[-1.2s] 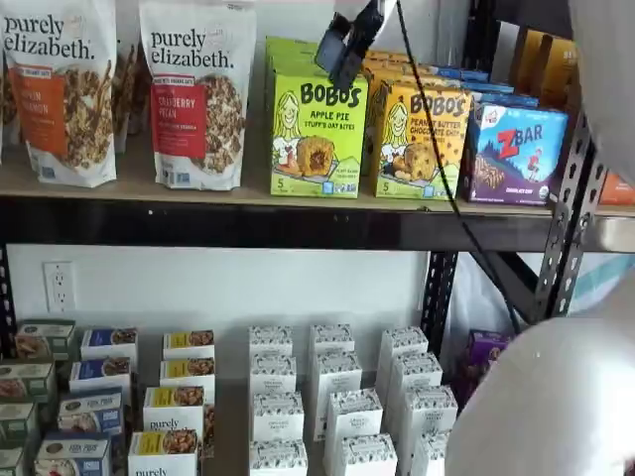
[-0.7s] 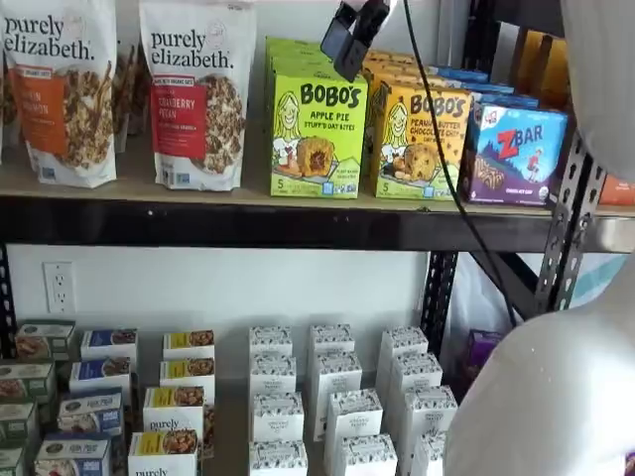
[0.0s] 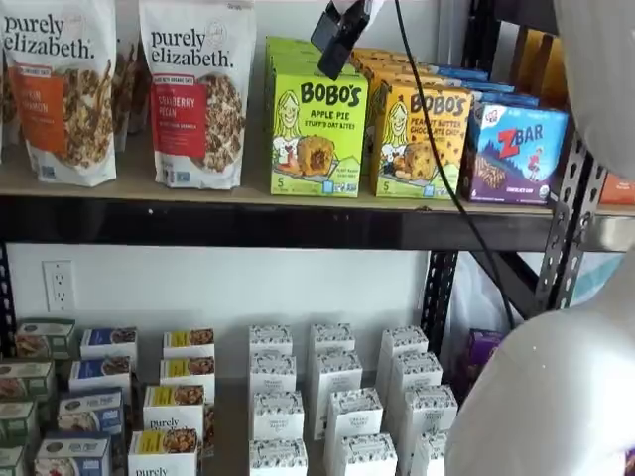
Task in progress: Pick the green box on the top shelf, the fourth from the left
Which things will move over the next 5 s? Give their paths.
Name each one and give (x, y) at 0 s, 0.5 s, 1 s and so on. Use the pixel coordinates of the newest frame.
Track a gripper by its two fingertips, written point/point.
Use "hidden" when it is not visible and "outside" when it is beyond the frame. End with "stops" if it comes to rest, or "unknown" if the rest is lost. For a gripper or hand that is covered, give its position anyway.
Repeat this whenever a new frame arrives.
robot gripper: (327, 75)/(317, 46) (330, 85)/(321, 55) (333, 97)/(323, 65) (331, 109)/(323, 74) (328, 118)/(322, 81) (324, 123)/(320, 87) (321, 125)/(319, 89) (321, 124)/(319, 89) (320, 124)/(319, 89) (320, 123)/(319, 90) (319, 123)/(319, 100)

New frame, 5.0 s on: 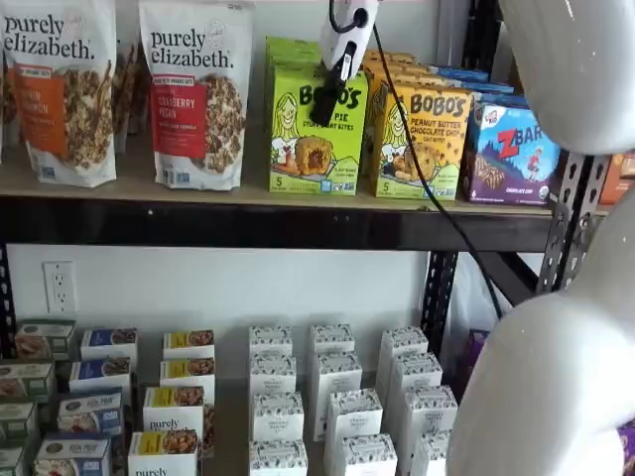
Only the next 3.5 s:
green Bobo's apple pie box: (316, 131) (316, 130) (320, 128) (328, 123) (337, 116) (358, 129) (375, 141) (389, 156)
robot gripper: (319, 123)/(319, 100) (319, 122)/(317, 104) (323, 118)/(321, 101) (330, 113)/(327, 95) (338, 105)/(335, 87) (360, 118)/(356, 100) (377, 129)/(372, 112) (392, 144)/(386, 126)

